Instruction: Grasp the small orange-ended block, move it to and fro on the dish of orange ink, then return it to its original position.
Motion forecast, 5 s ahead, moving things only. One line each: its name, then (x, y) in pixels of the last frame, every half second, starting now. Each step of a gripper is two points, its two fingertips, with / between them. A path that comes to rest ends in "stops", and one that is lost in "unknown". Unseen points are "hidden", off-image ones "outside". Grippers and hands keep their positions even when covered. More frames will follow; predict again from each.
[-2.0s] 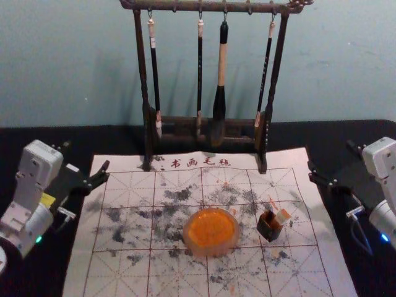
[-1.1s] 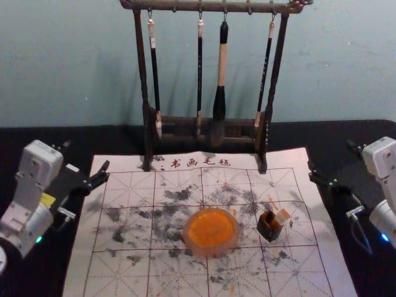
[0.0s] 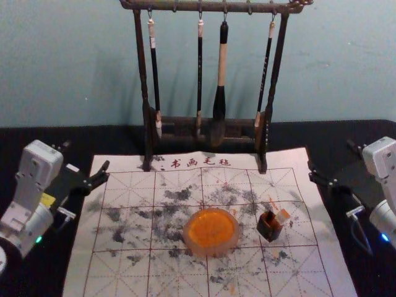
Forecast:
robot's right gripper: (312, 161)/(347, 142) (309, 160)/(346, 141) (291, 170)/(326, 149) (273, 206)/(304, 182) (269, 221)/(297, 199) (267, 223)/(295, 201) (266, 222)/(294, 200) (267, 220)/(293, 201) (273, 215)/(287, 205) (281, 212)/(284, 210) (281, 212)/(284, 210)

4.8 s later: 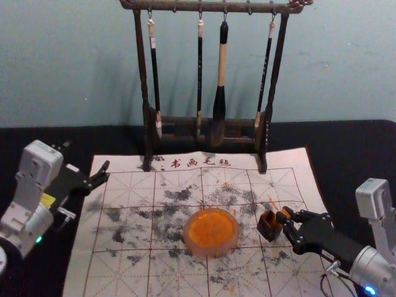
small orange-ended block: (277, 222) (277, 216) (278, 200) (263, 190) (238, 198) (217, 211) (208, 219) (204, 217) (212, 213) (222, 218) (218, 219)
robot's right gripper: (281, 212)/(284, 210) (281, 206)/(283, 204) (282, 192)/(285, 190) (269, 177)/(272, 175) (232, 191)/(234, 188) (216, 202)/(218, 199) (206, 211)/(208, 208) (201, 209)/(203, 206) (211, 204)/(213, 200) (223, 208)/(225, 205) (217, 218)/(219, 215)

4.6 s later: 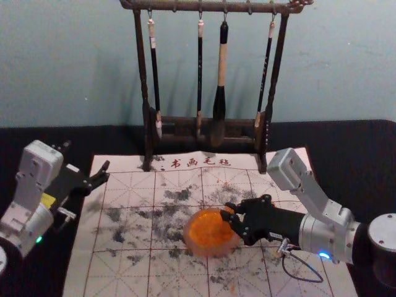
small orange-ended block: (224, 219) (217, 219) (210, 220) (210, 218) (222, 213) (223, 226) (210, 230) (212, 220) (217, 217) (216, 225) (209, 226)
robot's right gripper: (224, 211)/(226, 207) (215, 219)/(217, 216) (204, 218)/(206, 214) (207, 207)/(209, 204) (221, 204)/(223, 201) (223, 218)/(225, 214) (209, 222)/(211, 218) (208, 211)/(210, 208) (219, 208)/(221, 205) (215, 220)/(217, 216) (206, 218)/(208, 215)

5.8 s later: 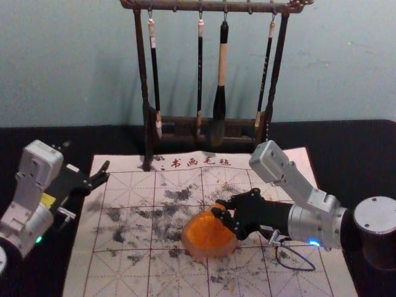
small orange-ended block: (215, 216) (220, 218) (220, 215) (251, 197) (272, 202) (275, 212) (274, 215) (273, 218) (272, 218) (274, 218) (276, 221)
robot's right gripper: (215, 207)/(217, 204) (219, 210)/(221, 207) (219, 207)/(221, 203) (250, 188)/(252, 185) (272, 193)/(274, 190) (276, 203)/(279, 200) (273, 207)/(276, 204) (272, 209)/(275, 206) (272, 210)/(274, 207) (269, 211)/(275, 205) (262, 217)/(279, 198)

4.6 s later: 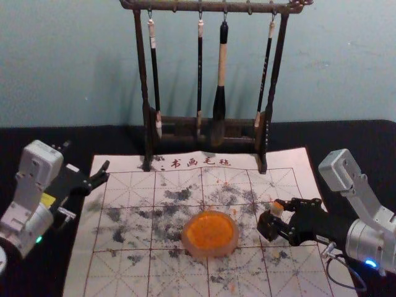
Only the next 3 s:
robot's right gripper: (268, 212)/(276, 203) (261, 219)/(281, 197) (260, 206)/(287, 178) (300, 161)/(336, 134) (305, 187)/(339, 163) stops

